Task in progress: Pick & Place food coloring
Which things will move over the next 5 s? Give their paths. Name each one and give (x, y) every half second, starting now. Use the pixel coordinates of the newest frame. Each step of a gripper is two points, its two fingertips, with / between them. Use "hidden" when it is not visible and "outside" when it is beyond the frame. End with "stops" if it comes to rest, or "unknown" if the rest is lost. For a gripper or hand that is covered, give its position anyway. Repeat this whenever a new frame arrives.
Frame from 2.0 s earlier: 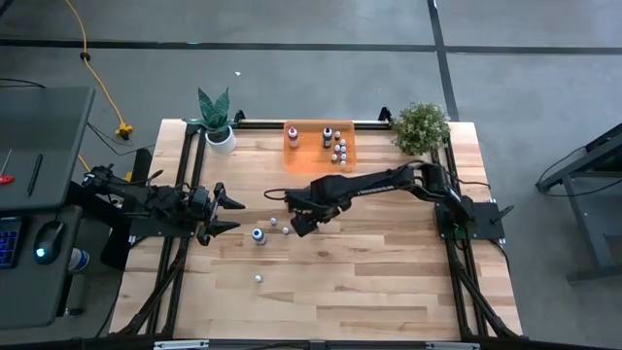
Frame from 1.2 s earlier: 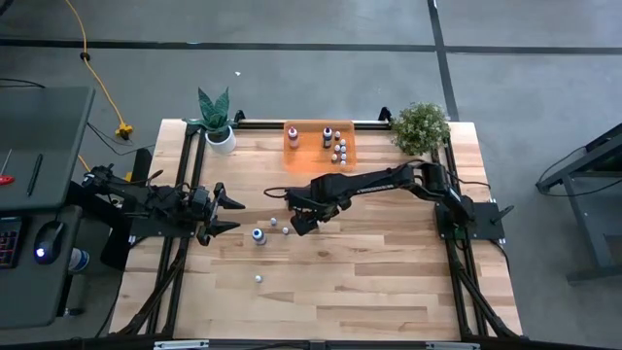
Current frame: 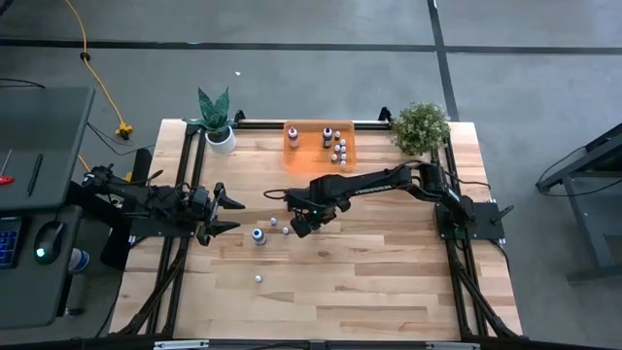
small red food coloring bottle: hidden hidden hidden hidden hidden (303, 185) (298, 194) (299, 171) hidden hidden hidden
robot's right gripper: (316, 225)/(320, 223) (317, 225)/(319, 224) (317, 225)/(319, 224) (313, 219)/(314, 218) (310, 207)/(312, 205) (308, 189)/(309, 187) (299, 196)/(300, 194) (309, 150)/(311, 148) (327, 136)/(329, 135) (326, 152)/(328, 150) (330, 150)/(332, 149)

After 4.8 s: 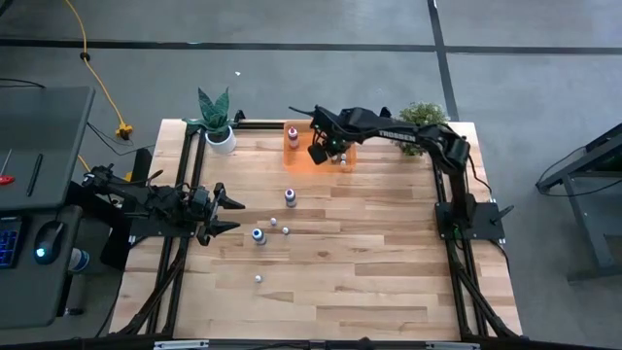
robot's right gripper: (330, 151)/(332, 150) (329, 153)/(331, 152) (331, 151)/(334, 150) (330, 153)/(333, 151) (329, 153)/(335, 150) (328, 143)/(336, 138) (318, 128)/(326, 121) (298, 138)/(304, 128) (290, 208)/(290, 195) (305, 242)/(305, 231) (295, 244)/(293, 233)

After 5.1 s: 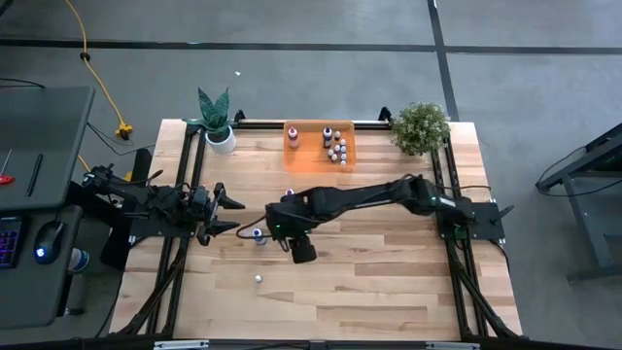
small white-capped food coloring bottle: hidden hidden hidden hidden hidden hidden hidden hidden hidden (232, 198) (242, 170)
robot's right gripper: (291, 243)/(289, 232) (290, 235)/(288, 225) (287, 235)/(285, 225) (286, 236)/(285, 226) (285, 234)/(284, 228) (285, 233)/(284, 229) (284, 233)/(284, 230) (279, 238)/(278, 234) (253, 229)/(253, 224) (235, 202)/(236, 197) (244, 173)/(245, 169)

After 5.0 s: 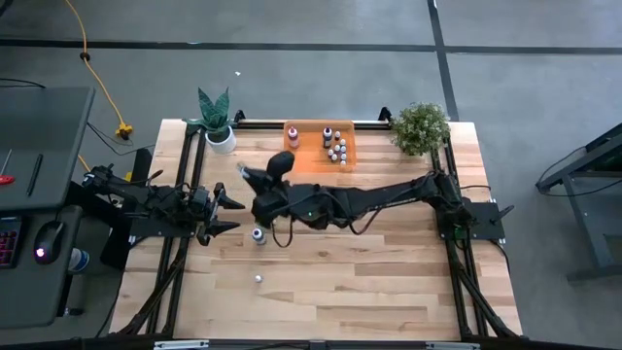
small white-capped food coloring bottle: (242, 170) (283, 106) (307, 128) (327, 146) hidden hidden hidden hidden hidden hidden hidden
robot's right gripper: (244, 173)/(245, 169) (279, 113)/(280, 110) (305, 107)/(307, 104) (315, 141)/(317, 139) (322, 154)/(324, 151) (323, 157)/(325, 155) (325, 157)/(327, 155) (325, 157)/(327, 155) stops

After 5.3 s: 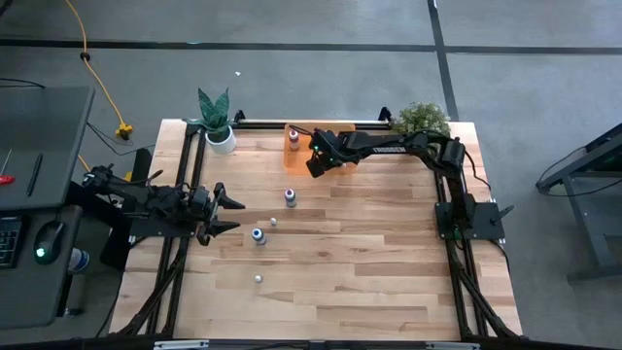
robot's right gripper: (325, 162)/(330, 159) (324, 162)/(332, 157) (321, 155)/(328, 149) (309, 144)/(316, 137) (275, 179)/(274, 167) (275, 195)/(273, 182) (274, 223)/(271, 210) (286, 271)/(282, 259) (296, 298)/(288, 288) (273, 300)/(267, 289) (261, 285)/(258, 274)

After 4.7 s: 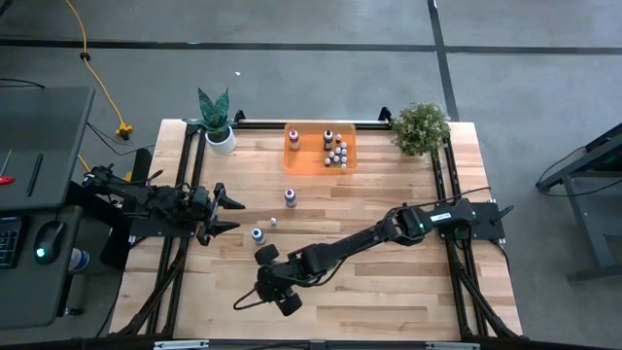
robot's right gripper: (266, 291)/(261, 281) (258, 284)/(258, 273) (256, 281)/(257, 269) (257, 283)/(258, 272) (254, 287)/(255, 276) (256, 287)/(257, 276) (256, 283)/(257, 276) (255, 280)/(256, 276) (249, 256)/(249, 252) (260, 189)/(262, 186) (287, 151)/(290, 149)

